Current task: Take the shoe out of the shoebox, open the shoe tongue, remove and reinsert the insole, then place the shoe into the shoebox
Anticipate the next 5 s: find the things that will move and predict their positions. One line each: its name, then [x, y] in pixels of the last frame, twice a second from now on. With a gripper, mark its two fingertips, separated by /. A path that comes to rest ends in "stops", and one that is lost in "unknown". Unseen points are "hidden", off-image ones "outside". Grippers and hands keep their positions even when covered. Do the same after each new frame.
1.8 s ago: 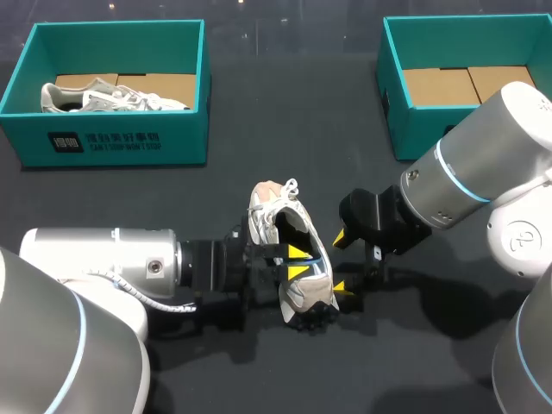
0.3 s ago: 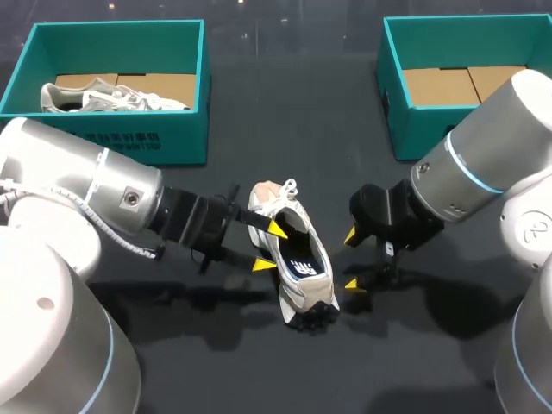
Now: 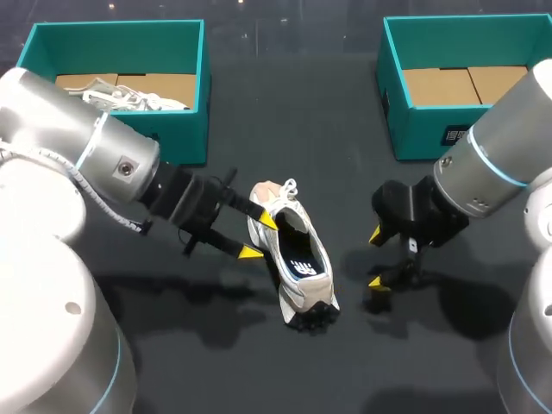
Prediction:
robot's left gripper: [273, 233]/[262, 254] [257, 220]/[251, 226] [257, 221]/[257, 221] [275, 233]/[275, 233] [287, 254]/[287, 254] [289, 274]/[289, 274] [302, 274]/[302, 274] [308, 292]/[308, 292] [317, 285]/[316, 285] [311, 297]/[311, 297] [304, 295]/[304, 295]
robot's right gripper: [371, 289]/[372, 249] [393, 290]/[392, 250] stops

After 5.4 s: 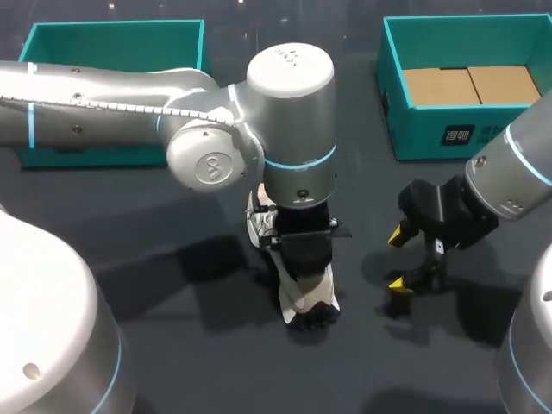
robot's left gripper: [308, 279]/[308, 279] [302, 261]/[302, 261] [307, 256]/[293, 259] [306, 255]/[283, 262] [311, 250]/[275, 260] [314, 248]/[273, 258] [312, 246]/[273, 256] [311, 244]/[276, 254] [309, 241]/[282, 249] [309, 243]/[278, 251] [309, 236]/[274, 247]

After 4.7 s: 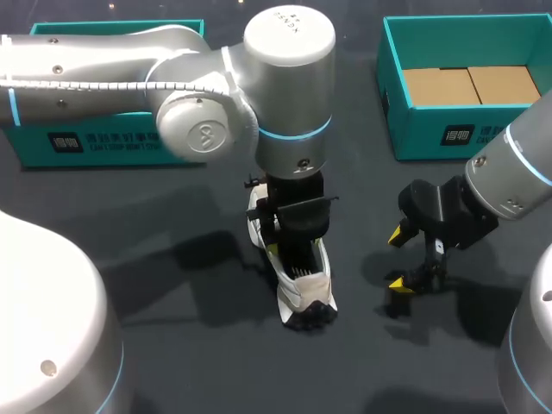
robot's left gripper: [310, 240]/[277, 250] [308, 233]/[273, 244] [302, 221]/[269, 231] [296, 202]/[269, 211] [292, 210]/[274, 216] [304, 236]/[290, 241] [300, 246]/[286, 251] [295, 216]/[271, 229] [298, 206]/[254, 235] [295, 209]/[267, 250] [299, 228]/[295, 275]

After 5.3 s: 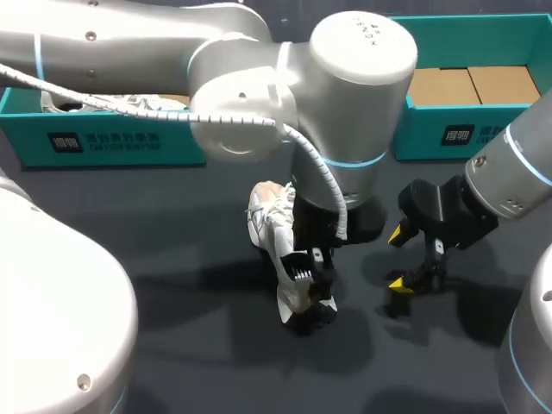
white and pink sneaker: [292, 255] [292, 255] [292, 255] [292, 255] [287, 231] [281, 200] [269, 150] [250, 92] [212, 49] [169, 13] [171, 10]
robot's left gripper: [301, 255]/[314, 301] [309, 272]/[328, 314] [309, 284]/[325, 325] [311, 297]/[321, 323] [314, 307]/[317, 315] [299, 278]/[302, 286] [271, 214]/[272, 222] [244, 145]/[244, 152] [197, 90]/[197, 95] [165, 49]/[165, 53] [163, 45]/[164, 50]

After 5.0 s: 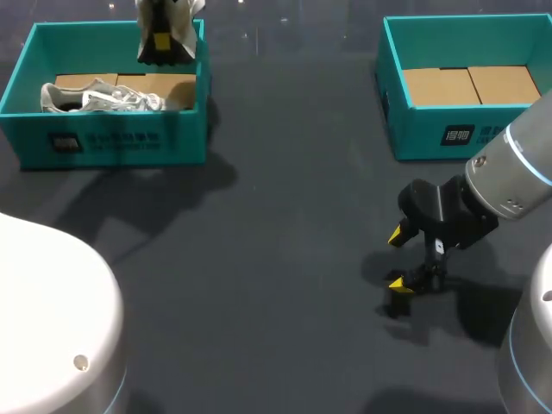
white and pink sneaker: [171, 10] [100, 3] [89, 3] [78, 2] [71, 2] [84, 5] [94, 9] [98, 17] [101, 23] [108, 38] [115, 54]
robot's left gripper: [163, 45]/[164, 50] [92, 30]/[92, 34] [41, 20]/[39, 24] [46, 16]/[44, 20] [33, 8]/[28, 12] [32, 12]/[24, 15] [22, 12]/[14, 13] [26, 22]/[17, 22] [31, 20]/[22, 20] [38, 38]/[29, 38] [49, 55]/[41, 54]

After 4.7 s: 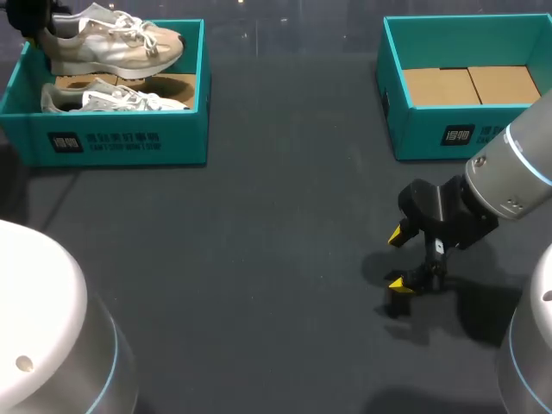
white and pink sneaker: [111, 47] [118, 59] [123, 65] [128, 71] stops
robot's left gripper: [44, 46]/[36, 46] [54, 59]/[46, 58] [62, 68]/[55, 68] [68, 73]/[61, 72] [75, 76]/[59, 74] [85, 59]/[46, 58] [75, 42]/[34, 42] [62, 58]/[20, 57] [59, 86]/[15, 85] [66, 97]/[26, 97] [71, 110]/[35, 109]

